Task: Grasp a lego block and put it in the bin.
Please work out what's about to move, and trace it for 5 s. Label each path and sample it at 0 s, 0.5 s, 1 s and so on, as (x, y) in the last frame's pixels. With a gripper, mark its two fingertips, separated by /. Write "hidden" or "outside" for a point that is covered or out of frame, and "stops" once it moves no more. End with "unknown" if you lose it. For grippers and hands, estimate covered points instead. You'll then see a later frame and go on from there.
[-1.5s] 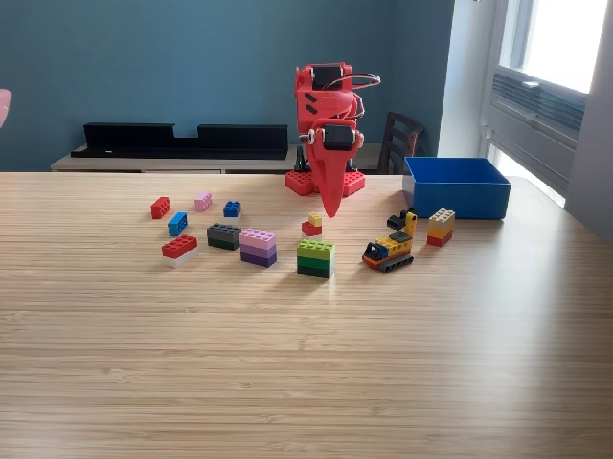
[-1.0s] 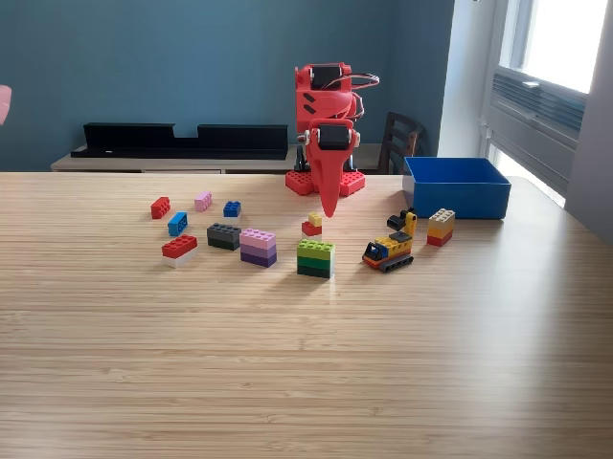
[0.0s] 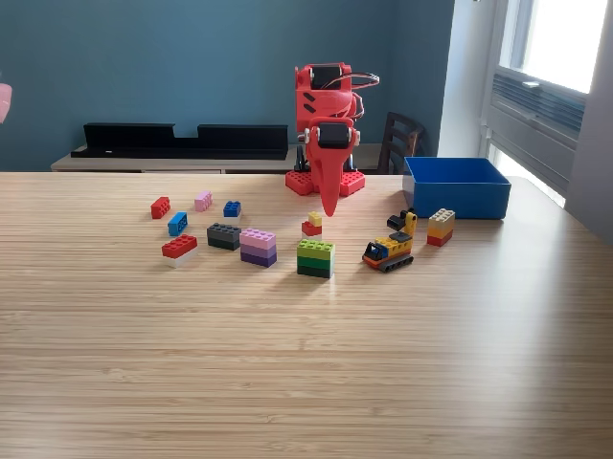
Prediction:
green lego stack: (315, 259) (315, 259) (315, 259) (315, 259) (315, 259) (315, 259) (318, 256) (319, 246) (367, 178) (463, 138) hidden
gripper: (330, 214)/(330, 214) (338, 157)/(338, 149) (326, 177)/(315, 168) (308, 209)/(286, 210) (323, 241)/(306, 252) (325, 257)/(311, 271) (313, 265)/(309, 268) (313, 255)/(309, 258) (355, 192)/(354, 193) (453, 151)/(460, 151) (455, 145)/(463, 146)

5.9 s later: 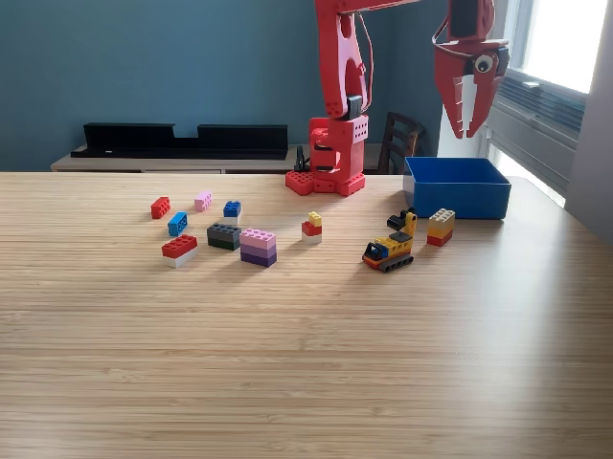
yellow lego excavator: (392, 245) (392, 245) (392, 245) (392, 245) (392, 245) (392, 245) (392, 245) (391, 245) (391, 245) (391, 237) (394, 221)
gripper: (465, 140)/(468, 140) (398, 155)/(398, 155) (383, 161)/(383, 161) (354, 171)/(354, 171) (294, 186)/(294, 186) (364, 198)/(379, 205) (366, 215)/(396, 229) (364, 242)/(394, 262) (374, 252)/(397, 265) (381, 256)/(396, 265) (386, 242)/(399, 251)

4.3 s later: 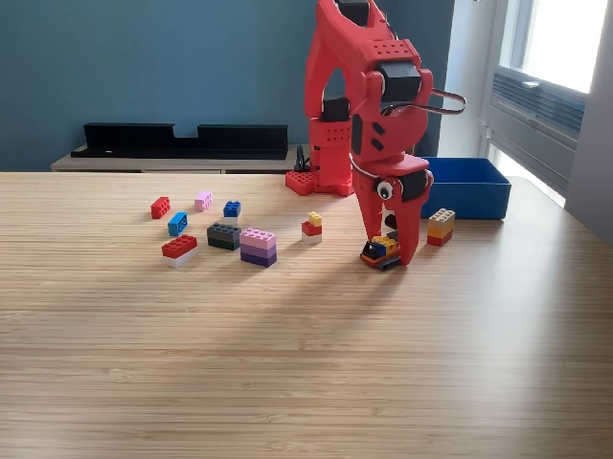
yellow lego excavator: (390, 244) (392, 228) (401, 211) (448, 165) (481, 121) (476, 127) (469, 160) (461, 182) (455, 183) stops
gripper: (380, 255)/(398, 266) (382, 254)/(396, 263) (390, 221)/(403, 230) (444, 177)/(462, 182) (473, 137)/(493, 138) (466, 138)/(486, 140) (466, 156)/(485, 160) (482, 146)/(526, 153) (501, 136)/(502, 136) (434, 161)/(434, 161) (410, 164)/(410, 164)

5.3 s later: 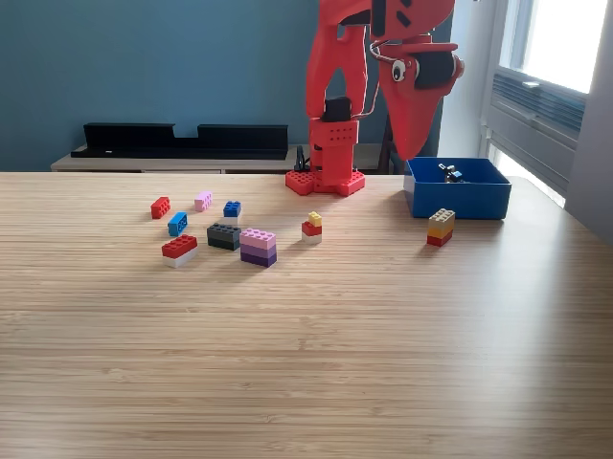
pink and purple lego stack: (259, 248) (259, 248) (259, 248) (259, 248) (259, 248) (259, 248) (259, 248) (259, 248) (261, 247) (260, 233) (270, 196)
gripper: (409, 161)/(409, 161) (318, 169)/(318, 169) (247, 192)/(237, 194) (267, 225)/(241, 238) (267, 233)/(244, 244) (265, 235)/(247, 244) (264, 236)/(246, 245) (264, 236)/(246, 245) (268, 255)/(250, 266) (267, 255)/(261, 258) (259, 207)/(253, 209)

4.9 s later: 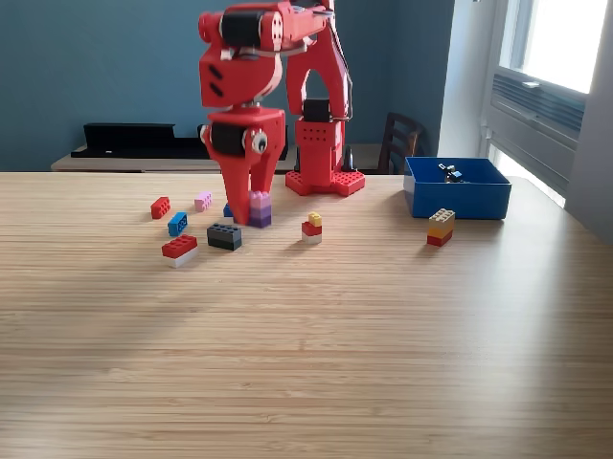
pink and purple lego stack: (254, 208) (376, 142) (468, 145) (475, 136) hidden hidden hidden hidden hidden hidden hidden
gripper: (256, 223)/(250, 226) (387, 163)/(388, 163) (462, 160)/(469, 161) (465, 153)/(473, 154) (467, 166)/(480, 170) (479, 161)/(510, 170) (474, 157)/(474, 157) (378, 191)/(378, 191) (369, 197)/(369, 197) (357, 199)/(357, 199) (331, 204)/(331, 204)

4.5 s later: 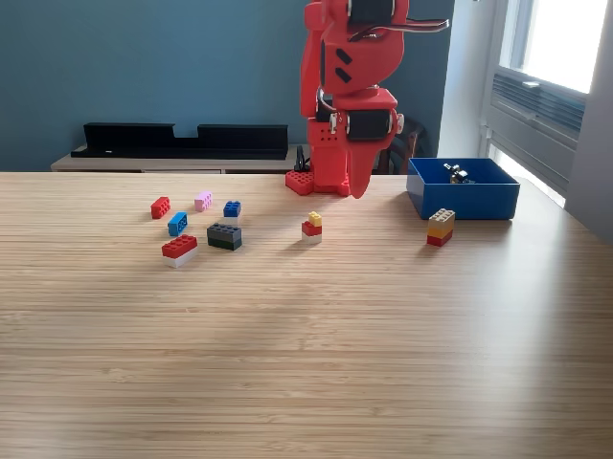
dark grey lego stack: (224, 236) (224, 236) (224, 236) (224, 236) (224, 236) (224, 236) (224, 236) (224, 236) (226, 236) (228, 234) (237, 207)
gripper: (357, 199)/(357, 199) (335, 204)/(335, 204) (274, 201)/(274, 201) (251, 197)/(251, 197) (253, 199)/(253, 199) (249, 170)/(241, 172) (253, 208)/(241, 215) (238, 218)/(224, 223) (245, 235)/(231, 245) (228, 238)/(220, 242) (222, 224)/(217, 227)

